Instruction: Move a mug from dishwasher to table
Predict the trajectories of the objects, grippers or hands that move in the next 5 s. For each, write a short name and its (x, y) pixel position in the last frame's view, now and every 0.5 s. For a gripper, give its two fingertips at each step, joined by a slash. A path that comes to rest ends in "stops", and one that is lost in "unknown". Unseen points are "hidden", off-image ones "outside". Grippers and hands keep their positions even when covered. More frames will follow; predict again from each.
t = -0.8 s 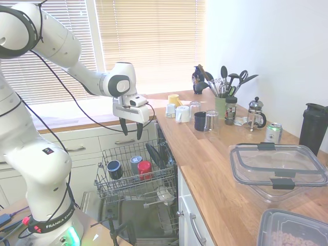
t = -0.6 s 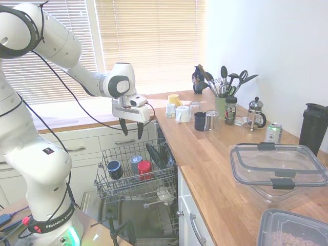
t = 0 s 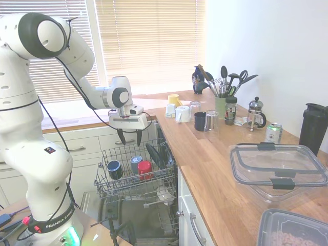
gripper: (139, 145)/(125, 144) (135, 155)/(122, 156) (132, 163)/(119, 165) (126, 168)/(113, 171) (125, 172)/(112, 175) (124, 172)/(111, 175) (124, 172)/(111, 174) (124, 172)/(112, 175) (121, 173)/(112, 175) (119, 174)/(114, 175) (117, 174)/(116, 174)

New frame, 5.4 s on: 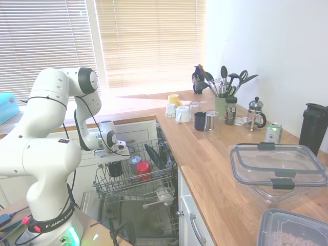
dark blue mug: (115, 168) (118, 165) (119, 161) (122, 152) (127, 140) (132, 128) (143, 123) (157, 122) (166, 123) (172, 123) (173, 122)
gripper: (118, 173)/(117, 173) (120, 170)/(119, 170) (121, 165)/(120, 165) (122, 157)/(122, 157) (125, 146)/(124, 147) (128, 132)/(128, 132) (142, 124)/(141, 124) (156, 128)/(155, 128) (163, 128)/(163, 128) (170, 128)/(169, 127) (169, 128)/(168, 128)

